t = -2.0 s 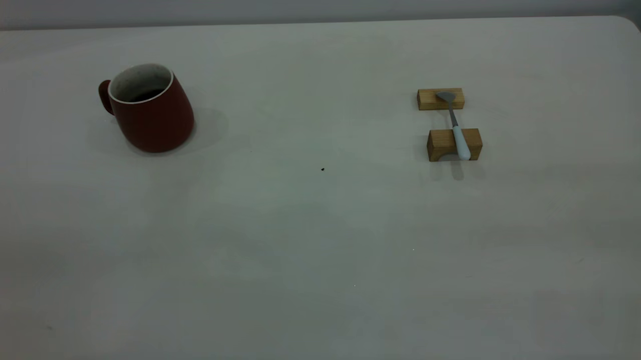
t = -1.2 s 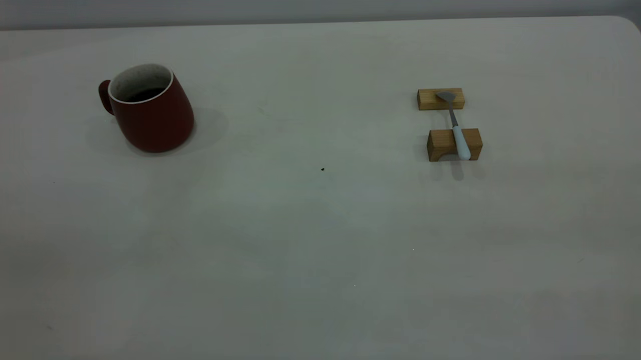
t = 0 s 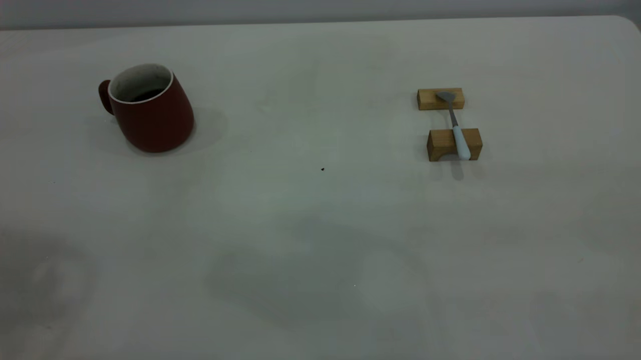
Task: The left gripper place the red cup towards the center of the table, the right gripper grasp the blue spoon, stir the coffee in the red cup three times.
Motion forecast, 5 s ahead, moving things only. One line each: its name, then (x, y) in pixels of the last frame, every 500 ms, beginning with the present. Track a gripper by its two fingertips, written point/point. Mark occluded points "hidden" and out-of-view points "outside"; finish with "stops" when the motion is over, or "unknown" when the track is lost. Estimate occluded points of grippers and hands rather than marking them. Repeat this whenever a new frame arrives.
red cup: (150, 108) (150, 108) (150, 108) (150, 108) (154, 107) (163, 106) (211, 109) (268, 122) (286, 128) stops
robot's left gripper: outside (14, 3)/(43, 22) (70, 42)/(70, 63) (111, 62)/(99, 87) (123, 81)/(106, 106) (127, 95)/(121, 104) (174, 98)/(169, 106) (235, 108)/(229, 116) (258, 109)/(246, 125) outside/(213, 9) outside

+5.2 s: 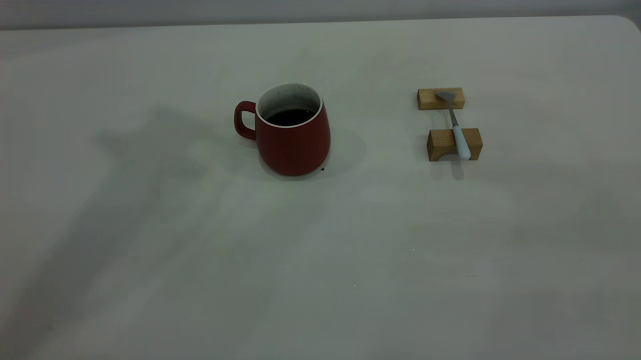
robot's right gripper: outside outside outside outside outside outside outside outside (518, 64)/(568, 57) (471, 119)/(514, 111) (460, 141)/(503, 136)

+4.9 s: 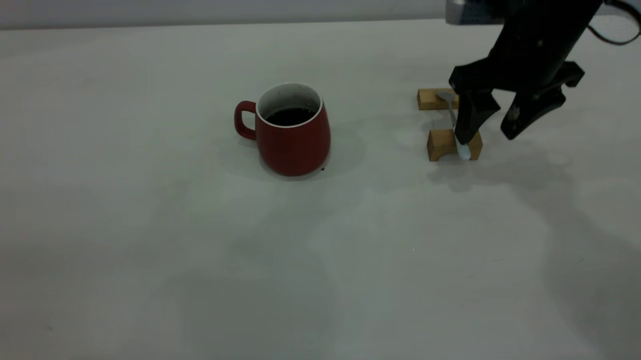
blue-handled spoon: (456, 126) (456, 126) (456, 126) (454, 114) (446, 52) (389, 47) (318, 59) (271, 75) (290, 103) (282, 105) (298, 105)
robot's right gripper: (462, 137)/(506, 131) (443, 142)/(486, 136) (446, 144)/(488, 138) (448, 158)/(480, 154) (461, 114)/(472, 113) outside outside (230, 5)/(227, 12) (273, 57)/(271, 65) (248, 43)/(247, 53) (266, 60)/(265, 68)

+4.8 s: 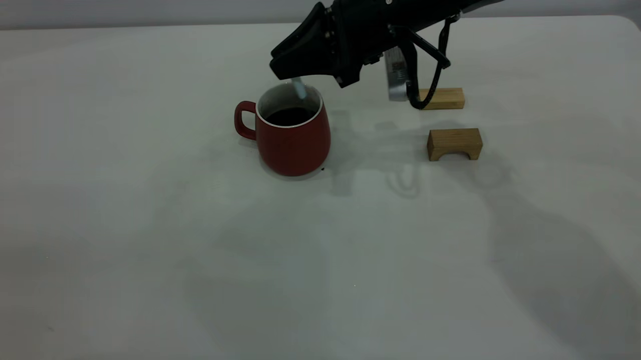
blue-handled spoon: (304, 106) (287, 102) (288, 106) (296, 102) (297, 107) (289, 112) (274, 117) stops
robot's right gripper: (281, 59)/(280, 67) (254, 50)/(254, 60) (257, 59)/(256, 67) (266, 61)/(268, 72) (269, 73)/(271, 83) (268, 67)/(279, 98) outside outside outside outside outside

